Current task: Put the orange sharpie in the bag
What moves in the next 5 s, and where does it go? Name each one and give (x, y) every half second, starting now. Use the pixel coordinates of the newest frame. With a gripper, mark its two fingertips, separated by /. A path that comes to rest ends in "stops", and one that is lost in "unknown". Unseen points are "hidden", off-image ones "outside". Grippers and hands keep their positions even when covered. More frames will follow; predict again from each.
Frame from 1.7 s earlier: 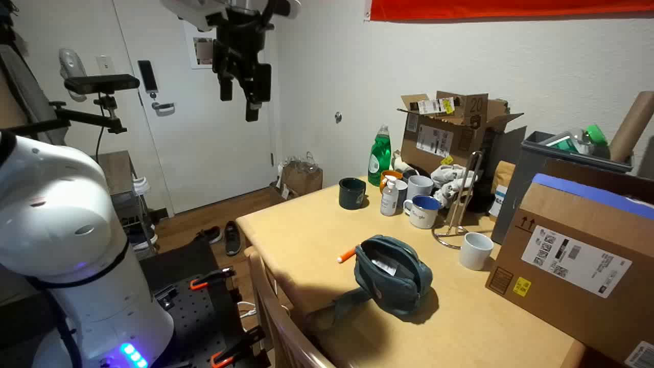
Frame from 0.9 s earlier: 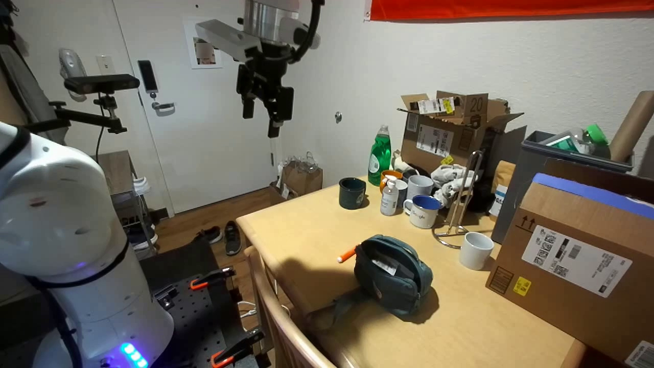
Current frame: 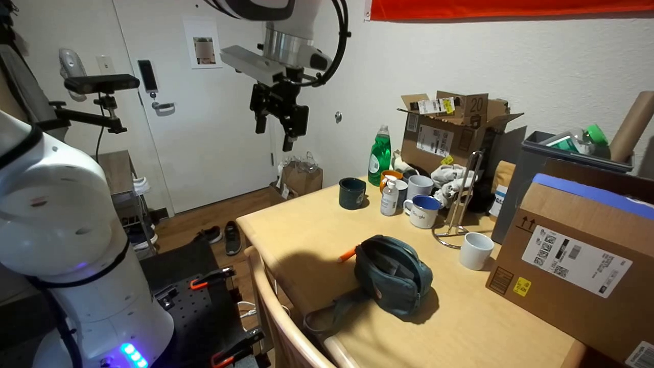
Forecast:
gripper: (288, 150)/(262, 134) (288, 151)/(262, 135) (298, 169)/(274, 153) (309, 187)/(286, 171) (315, 189)/(292, 174) (334, 212)/(313, 197) (341, 229)/(322, 213) (344, 232)/(326, 216) (347, 237)/(329, 220) (356, 241)/(336, 225) (361, 248)/(343, 232)

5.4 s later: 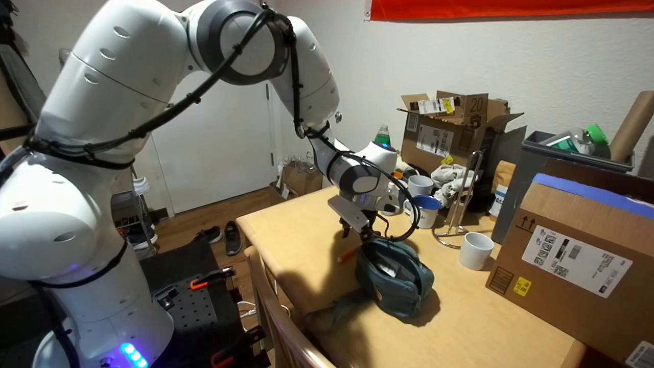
orange sharpie: (356, 251) (356, 251) (356, 248) (355, 227) (354, 205) (354, 195) (356, 196) (361, 200) (370, 207) (375, 212) (375, 218)
gripper: (364, 255)/(346, 239) (363, 254)/(352, 244) (360, 250)/(357, 246) (357, 228)/(353, 225) (354, 204)/(349, 201) (360, 198)/(354, 197) (359, 198)/(353, 197) (364, 205)/(357, 204) (380, 212)/(374, 213) (382, 217)/(376, 218) (379, 221)/(374, 222)

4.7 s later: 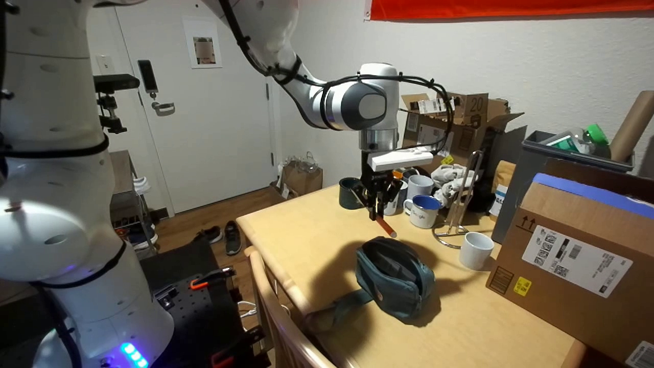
orange sharpie: (374, 214) (376, 222) (387, 228) (385, 233) (379, 237) (377, 250) (379, 262) (386, 261) (389, 258) (391, 263) hidden
gripper: (380, 218)/(374, 219) (381, 225)/(375, 226) (392, 229)/(386, 231) (389, 233)/(384, 236) (382, 233)/(377, 235) (382, 251)/(375, 253) (381, 262)/(375, 264) (390, 260)/(384, 262) (391, 257)/(385, 259) (394, 258)/(387, 262) (406, 247)/(384, 259)

